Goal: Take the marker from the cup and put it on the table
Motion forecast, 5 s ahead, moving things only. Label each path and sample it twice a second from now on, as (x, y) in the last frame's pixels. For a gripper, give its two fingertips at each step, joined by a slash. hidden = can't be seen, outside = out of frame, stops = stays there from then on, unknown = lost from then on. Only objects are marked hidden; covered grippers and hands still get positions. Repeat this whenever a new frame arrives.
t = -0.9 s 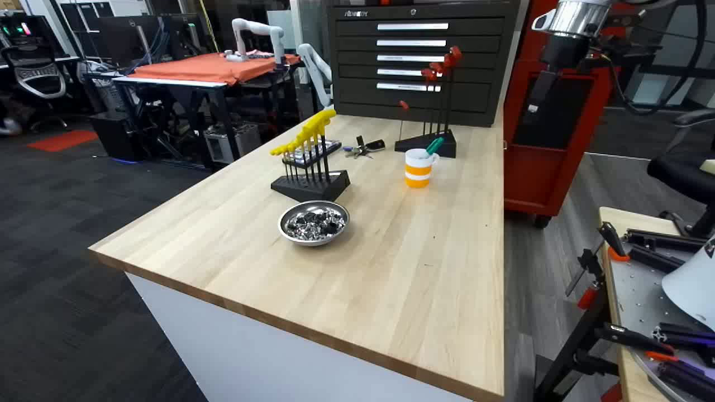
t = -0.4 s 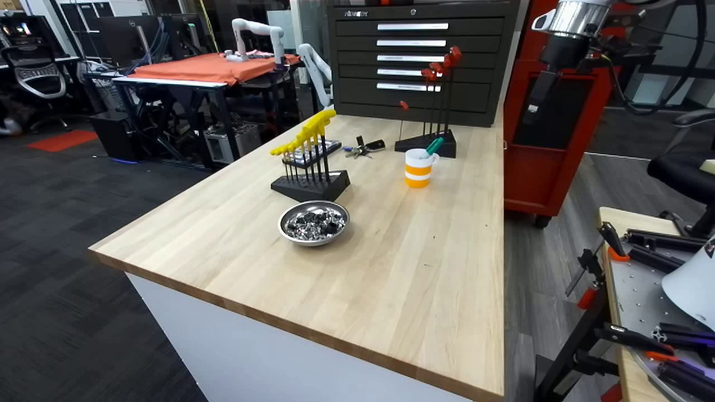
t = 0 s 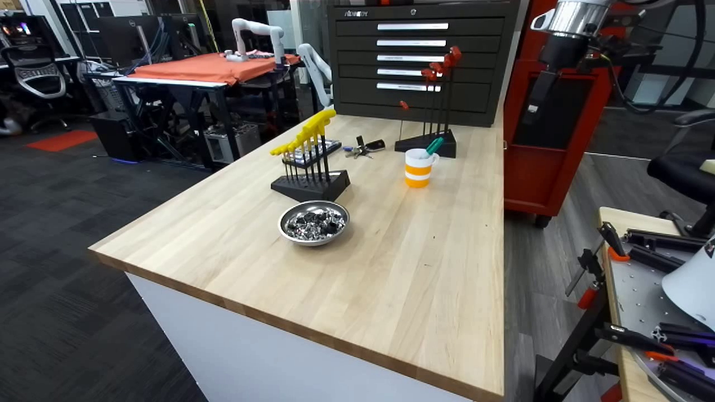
black robot gripper: (526, 123)/(528, 109) (518, 126)/(520, 113) (498, 126)/(495, 113) (482, 127)/(477, 113) (469, 132)/(463, 118) (460, 138)/(450, 125) (456, 140)/(445, 128) (453, 142)/(440, 130) (449, 145)/(437, 134) (444, 146)/(437, 139) (440, 144)/(436, 140)

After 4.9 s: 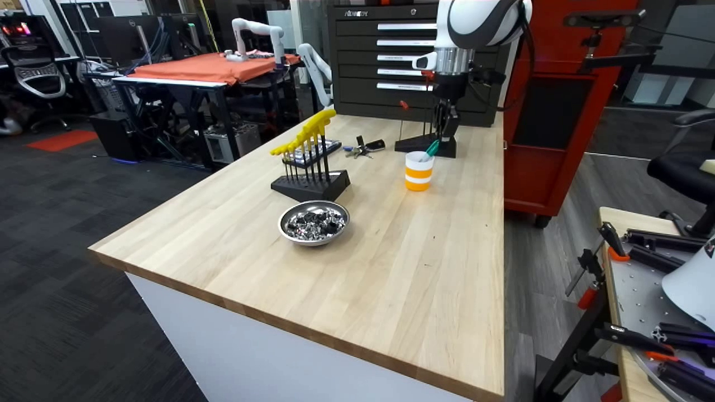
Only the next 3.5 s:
green-capped marker: (423, 162) (423, 157) (427, 148) (427, 138) (425, 143) (423, 168) (425, 187) (427, 206)
black robot gripper: (440, 144)/(437, 141) (438, 140)/(435, 137) (445, 128)/(441, 125) (445, 119)/(442, 115) (445, 125)/(442, 121) (444, 153)/(441, 148) (444, 171)/(444, 162) (444, 190)/(446, 177)

